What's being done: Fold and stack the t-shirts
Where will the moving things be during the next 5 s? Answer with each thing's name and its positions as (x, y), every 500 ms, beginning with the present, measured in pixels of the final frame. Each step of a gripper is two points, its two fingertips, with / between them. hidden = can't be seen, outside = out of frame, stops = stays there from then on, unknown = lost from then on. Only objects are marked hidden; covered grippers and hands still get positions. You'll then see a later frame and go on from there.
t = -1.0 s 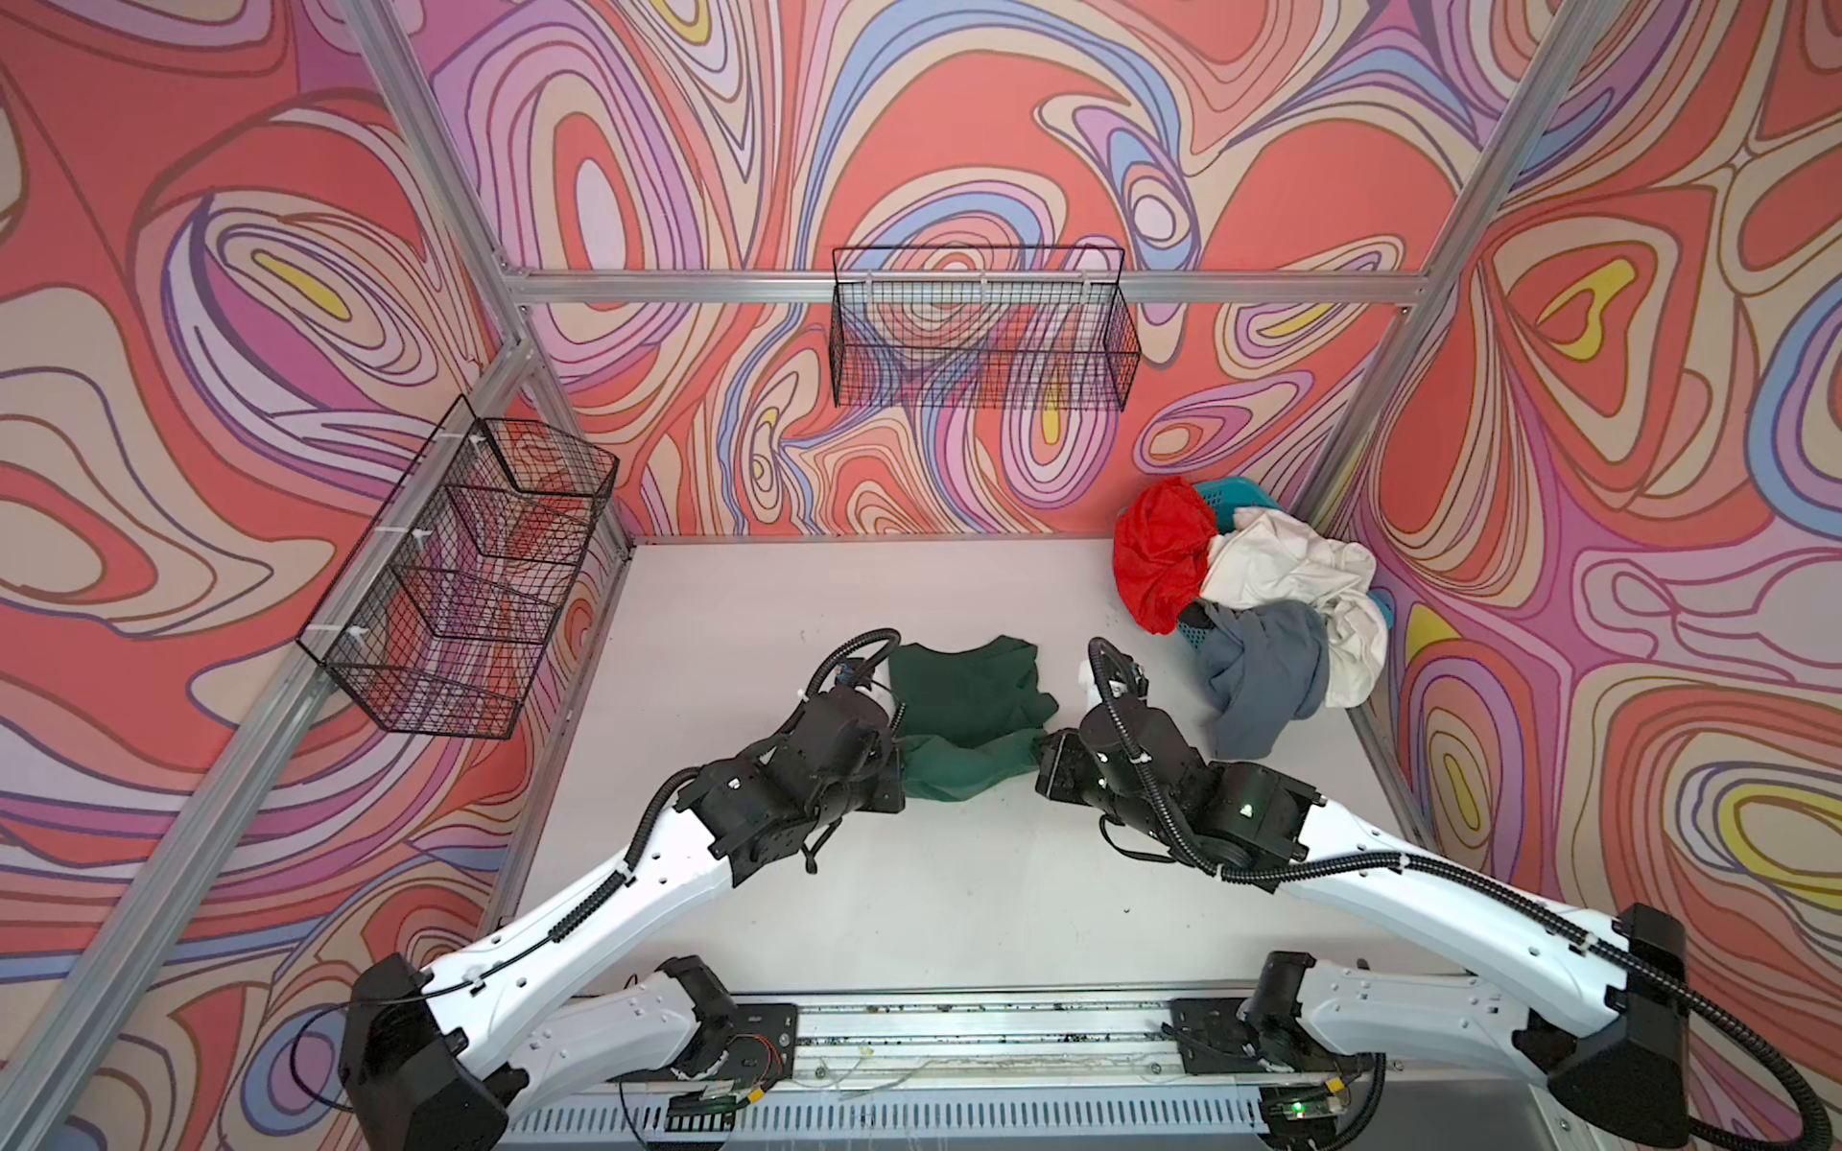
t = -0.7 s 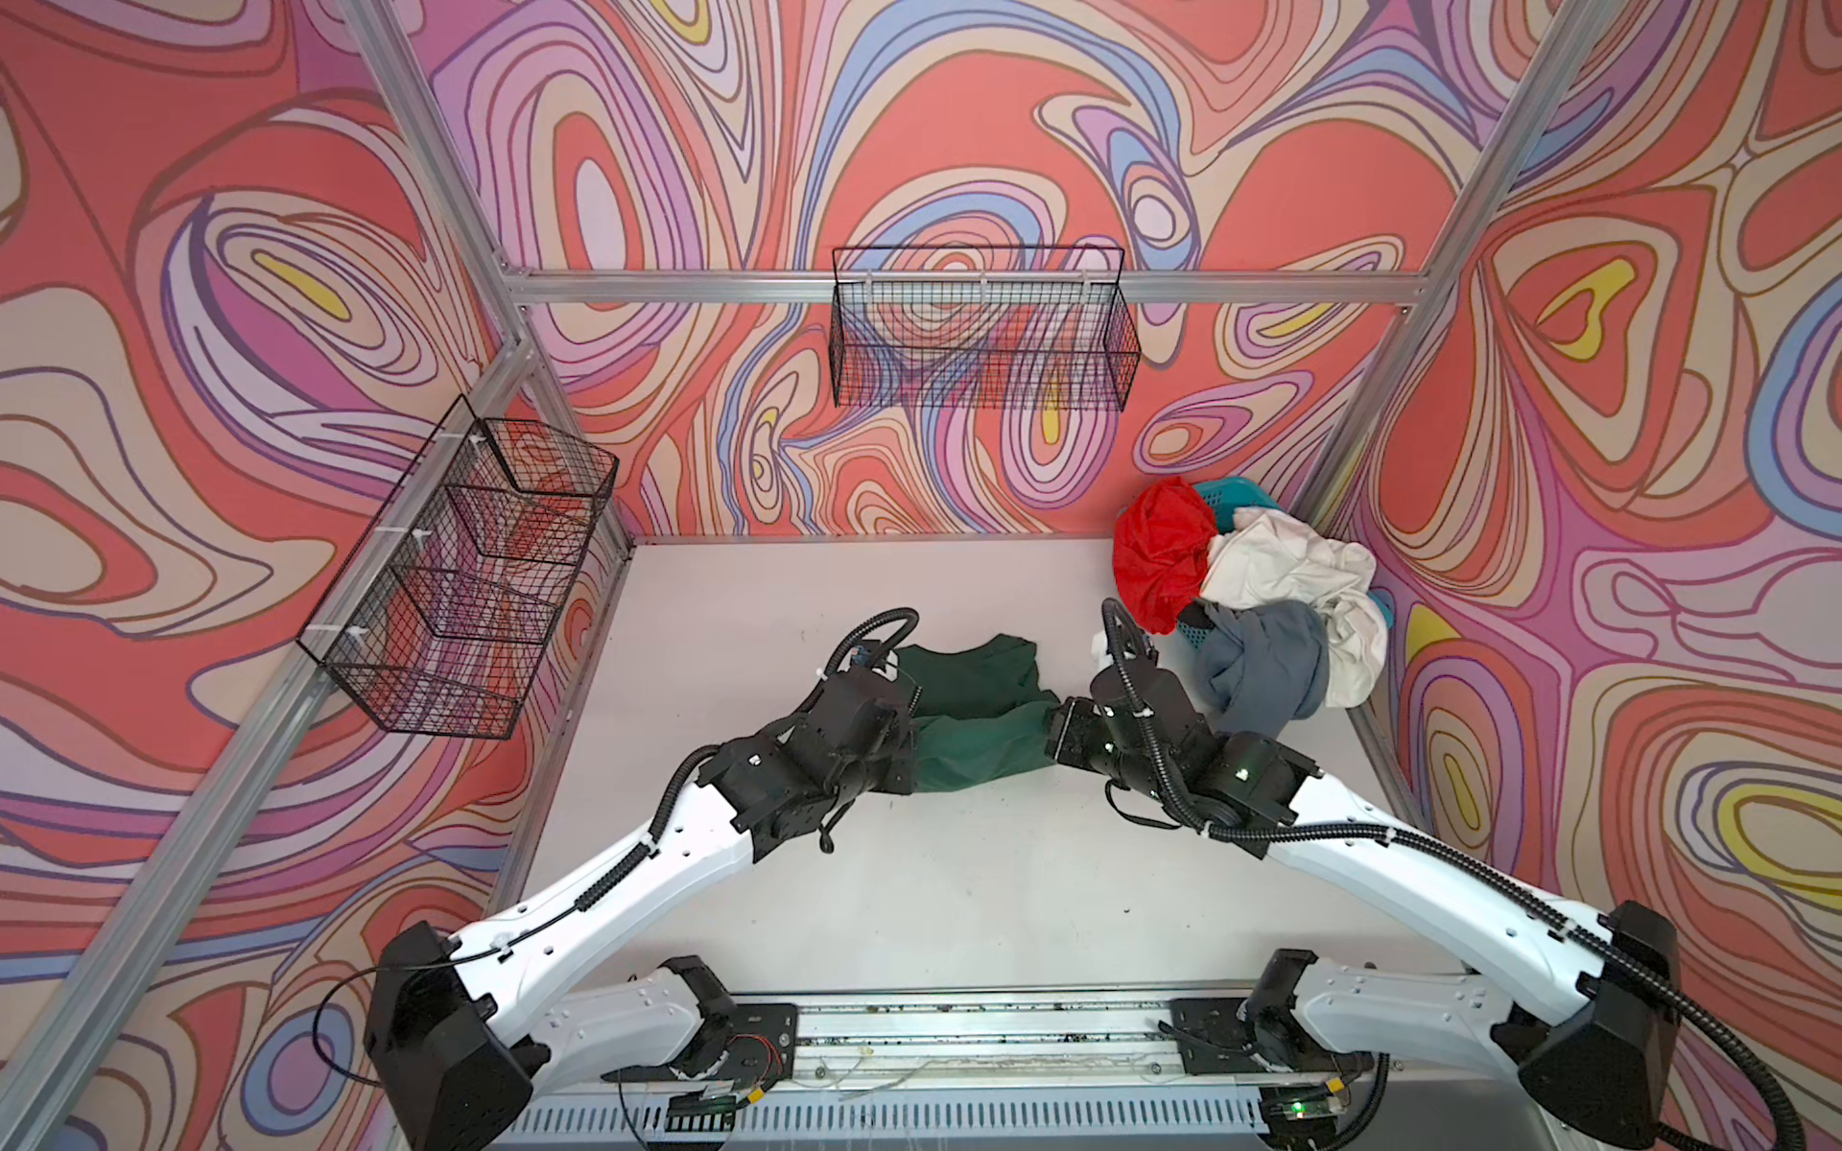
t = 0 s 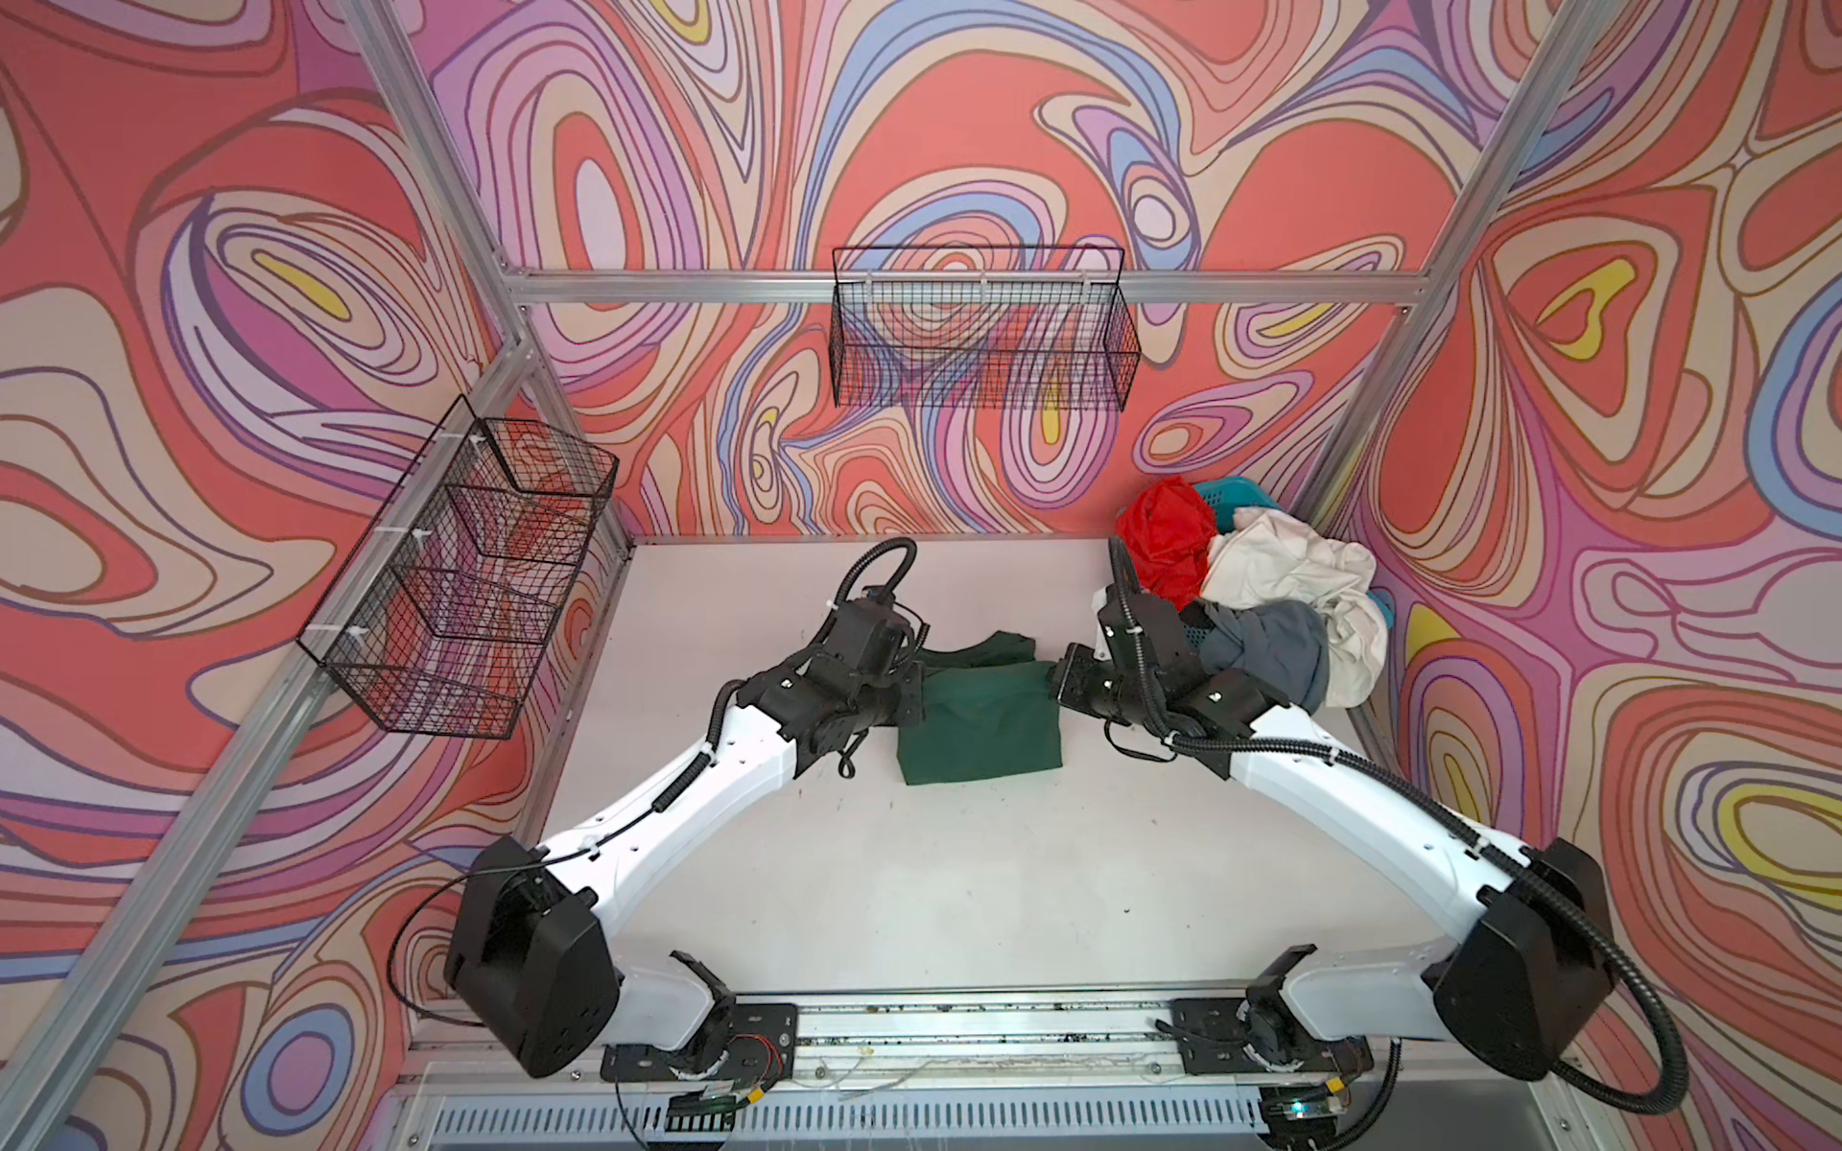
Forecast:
dark green t-shirt: (978, 711) (978, 703) (973, 693) (973, 693) (973, 693) (973, 693) (968, 683) (917, 664) (828, 638) (776, 622) (751, 607)
robot's left gripper: (910, 687)/(910, 687) (910, 657)/(910, 657) (898, 638)/(919, 634) (851, 659)/(910, 645) (875, 716)/(913, 697) (896, 708)/(916, 696) (917, 687)/(917, 687) (864, 651)/(864, 651) (785, 622)/(785, 622) (717, 615)/(717, 615) (691, 586)/(691, 586)
robot's right gripper: (1051, 673)/(1051, 673) (1037, 637)/(1037, 637) (1010, 615)/(1034, 627) (1020, 628)/(1058, 644) (1027, 676)/(1061, 693) (1026, 685)/(1052, 700) (1018, 681)/(1055, 701) (1028, 670)/(1081, 693) (1049, 660)/(1105, 679) stops

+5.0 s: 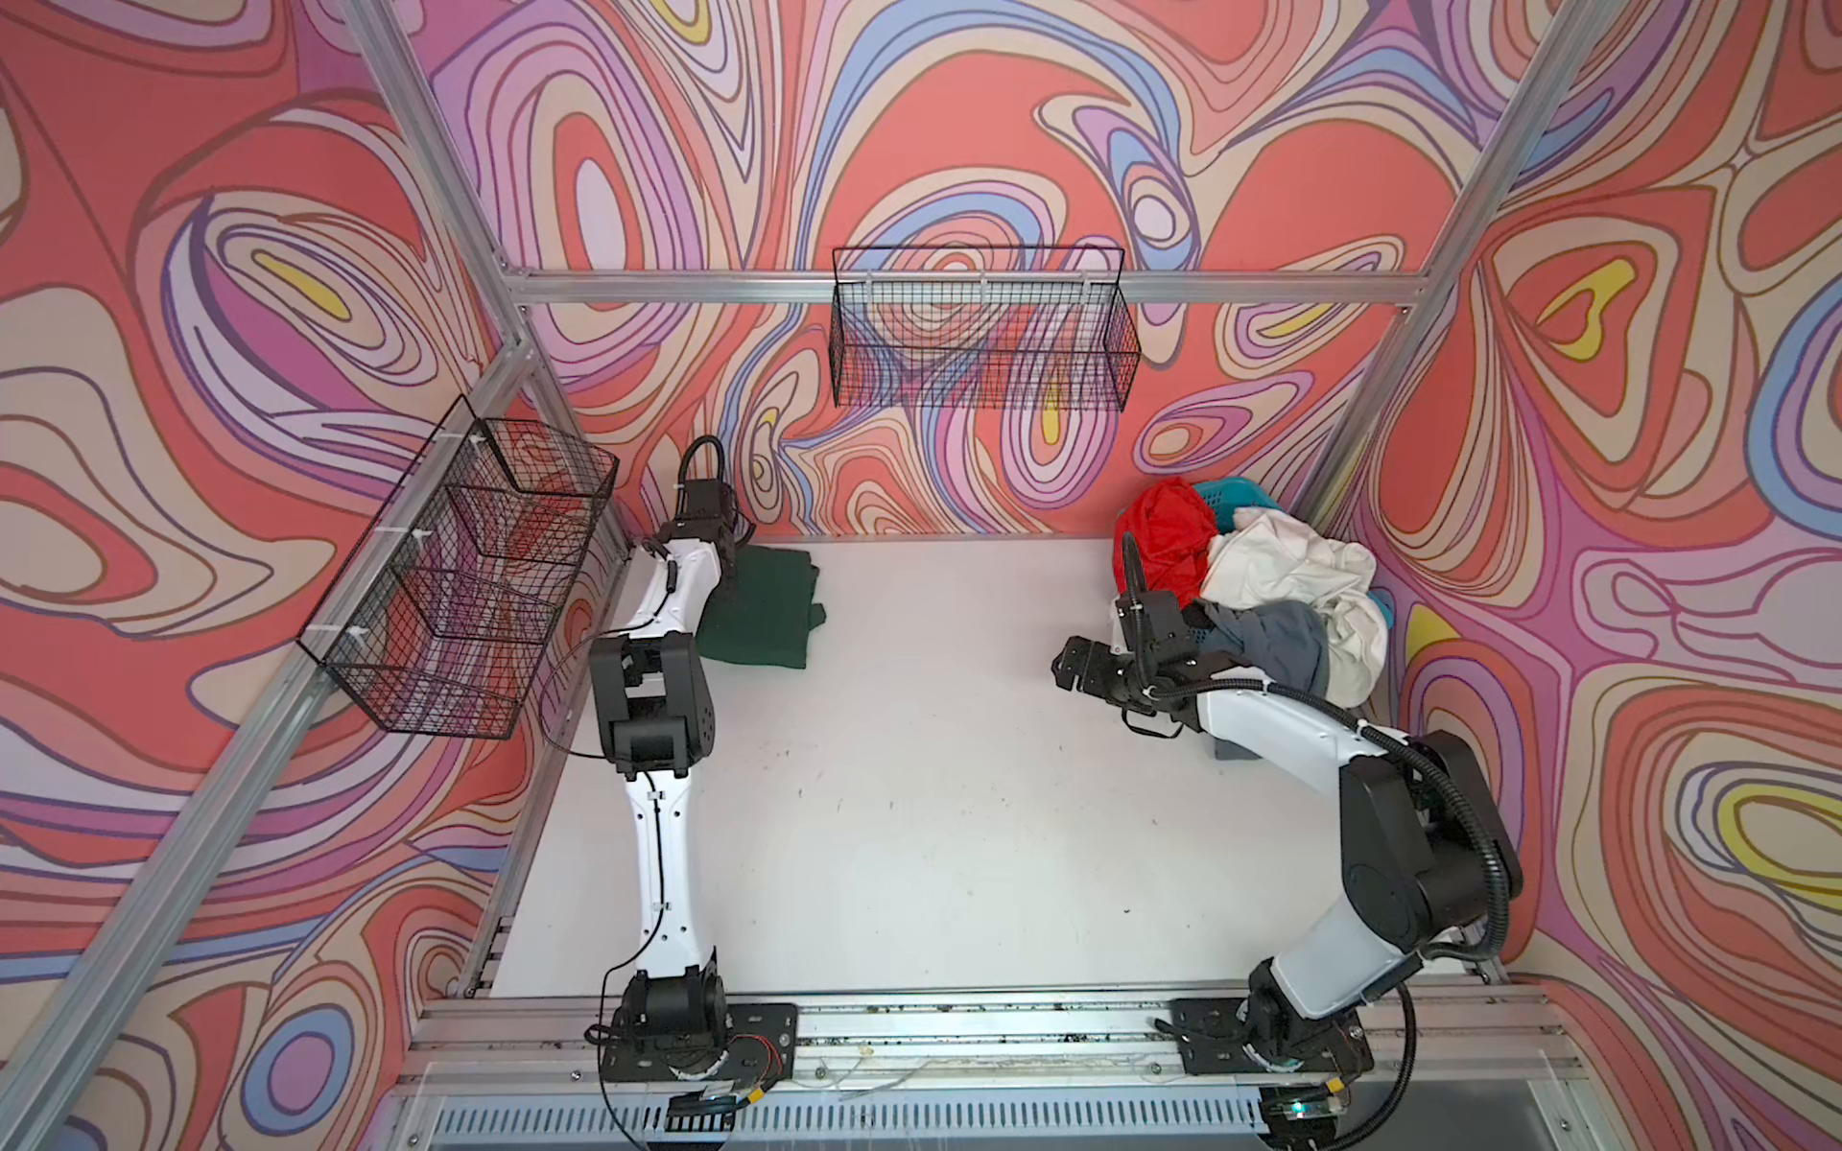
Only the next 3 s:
robot's left gripper: (691, 586)/(691, 586) (649, 596)/(705, 603) (673, 586)/(734, 595) (716, 597)/(787, 597) (713, 694)/(784, 692) (705, 722)/(773, 721) (709, 693)/(775, 691)
robot's right gripper: (1055, 665)/(1111, 683) (1055, 666)/(1111, 685) (1060, 658)/(1117, 675) (1117, 636)/(1182, 652) (1172, 677)/(1244, 694) stops

